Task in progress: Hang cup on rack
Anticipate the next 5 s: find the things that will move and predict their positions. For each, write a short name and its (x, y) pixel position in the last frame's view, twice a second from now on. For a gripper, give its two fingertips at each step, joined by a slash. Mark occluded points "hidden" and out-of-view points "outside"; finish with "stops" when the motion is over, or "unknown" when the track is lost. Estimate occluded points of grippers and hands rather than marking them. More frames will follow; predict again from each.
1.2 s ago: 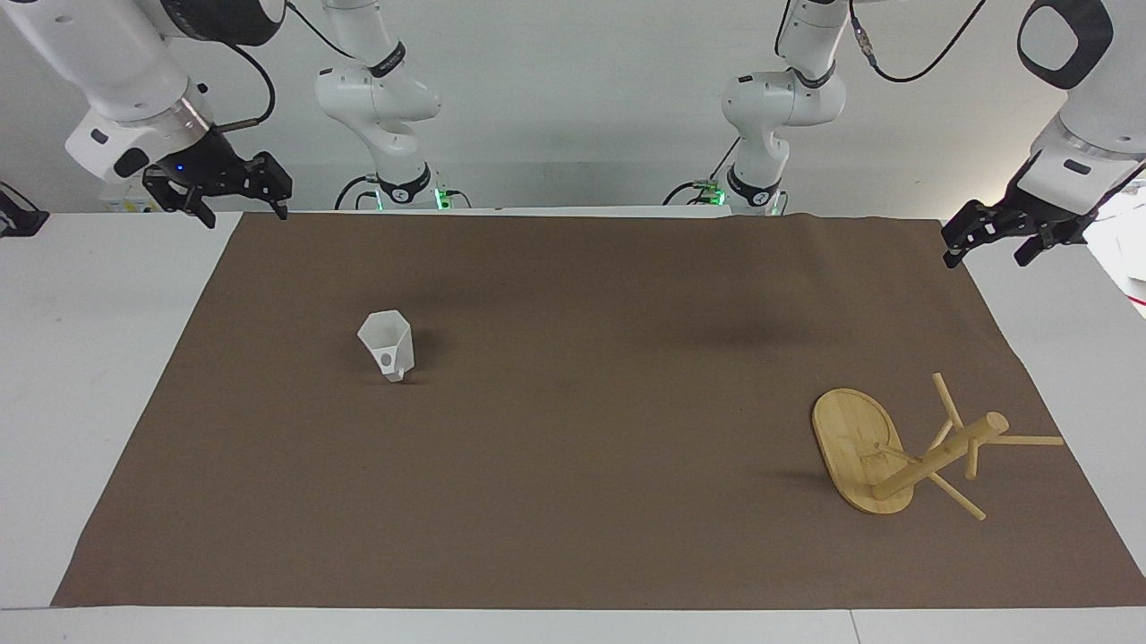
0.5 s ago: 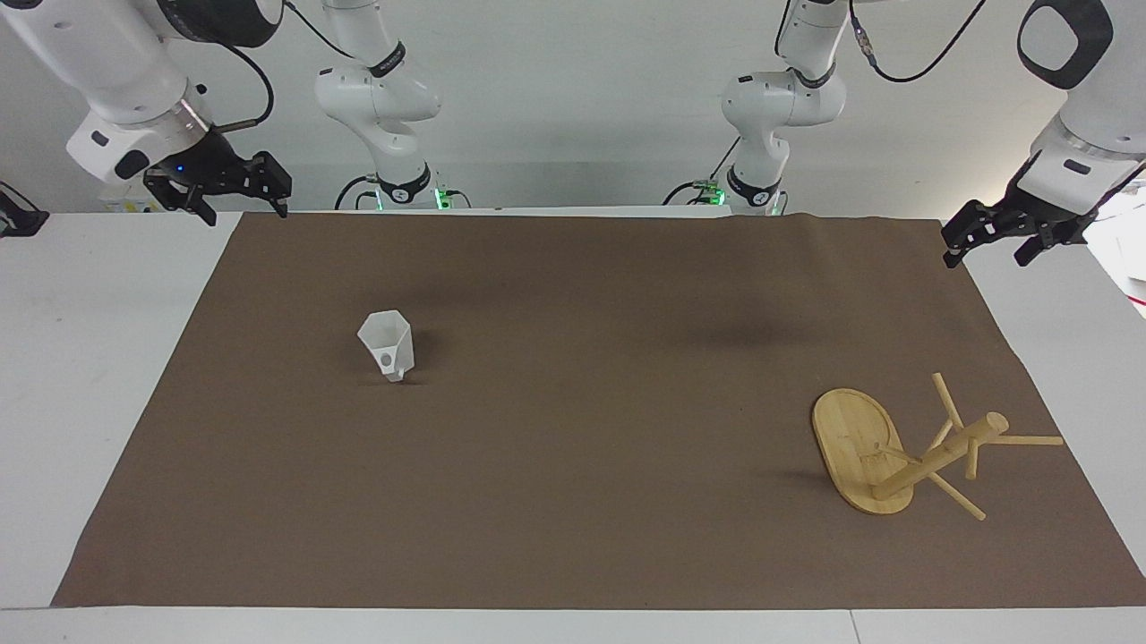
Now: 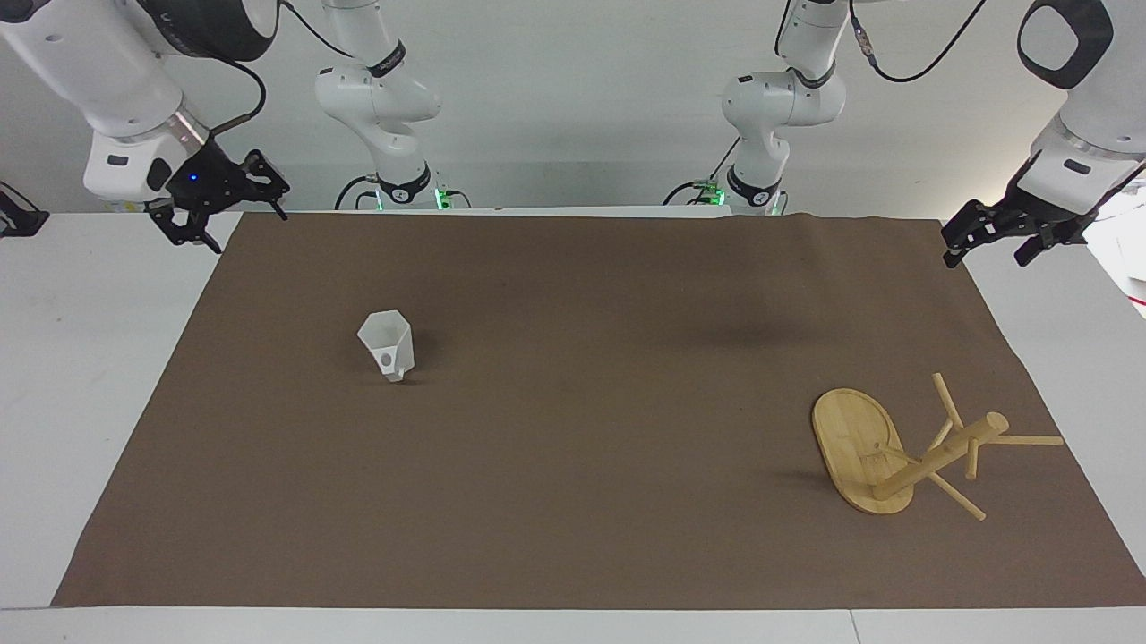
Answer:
white faceted cup: (387, 343) (387, 343) (387, 343) (387, 343) (387, 343) (387, 343) (388, 343) (399, 341) (457, 335) (565, 324) (600, 311)
robot's left gripper: (953, 262)/(1020, 259) (953, 262)/(1020, 259) (953, 262)/(1020, 259) (951, 262)/(1017, 259) (952, 262)/(1019, 259) (952, 262)/(1019, 259) (952, 262)/(1019, 259) (952, 262)/(1019, 259) (929, 265)/(994, 262) (749, 285)/(806, 273) (633, 299)/(685, 285)
robot's right gripper: (219, 248)/(280, 217) (214, 318)/(249, 268) (287, 375)/(301, 325) (346, 368)/(355, 327) (369, 370)/(377, 329) (383, 371)/(391, 332) (398, 369)/(404, 331) (411, 364)/(415, 331) (469, 360)/(468, 325) (578, 352)/(577, 315) (617, 334)/(618, 297)

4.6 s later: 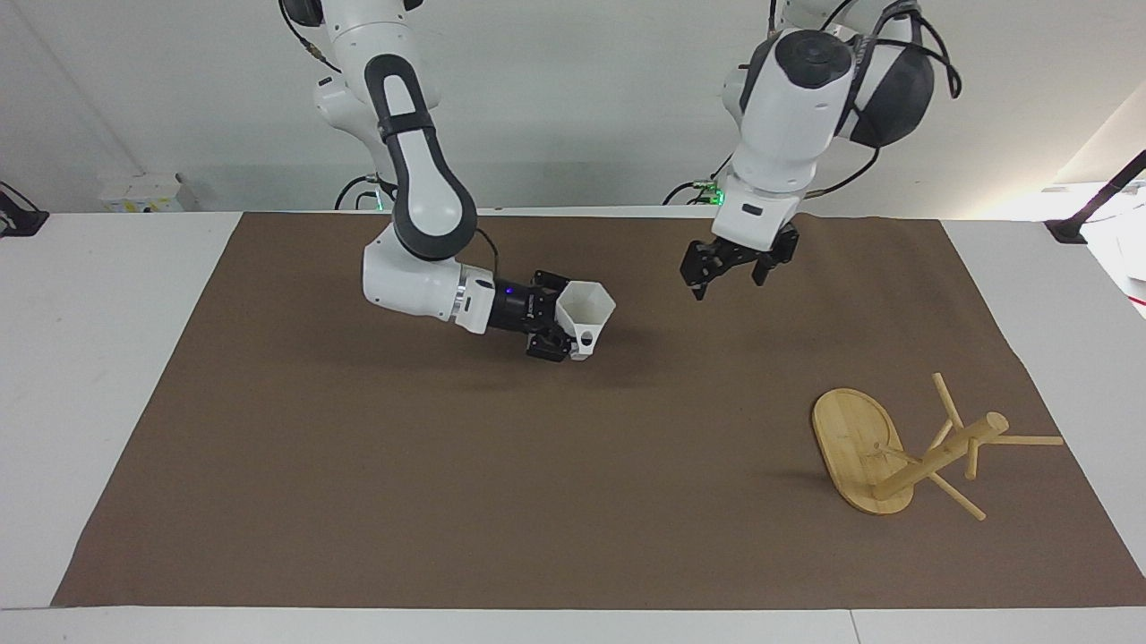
white faceted cup: (584, 317) (605, 310) (605, 311) (604, 312) (611, 320) (680, 386) (766, 422) (828, 431) (857, 435) (870, 447) (880, 462)
robot's left gripper: (700, 296)/(755, 283) (629, 297)/(680, 283) (609, 298)/(653, 285) (622, 304)/(625, 303) (624, 307)/(626, 306) (699, 371)/(701, 370) (786, 419)/(787, 418) (842, 412)/(843, 411) (858, 416)/(859, 415) (874, 419)/(875, 416) (890, 382)/(904, 360)
robot's right gripper: (594, 344)/(594, 307) (614, 336)/(616, 299) (613, 337)/(615, 300) (612, 338)/(615, 301) (608, 342)/(612, 300) (530, 350)/(531, 305) (385, 355)/(388, 310) (272, 336)/(298, 286) (210, 262)/(272, 228) (223, 215)/(291, 209) (230, 210)/(296, 207)

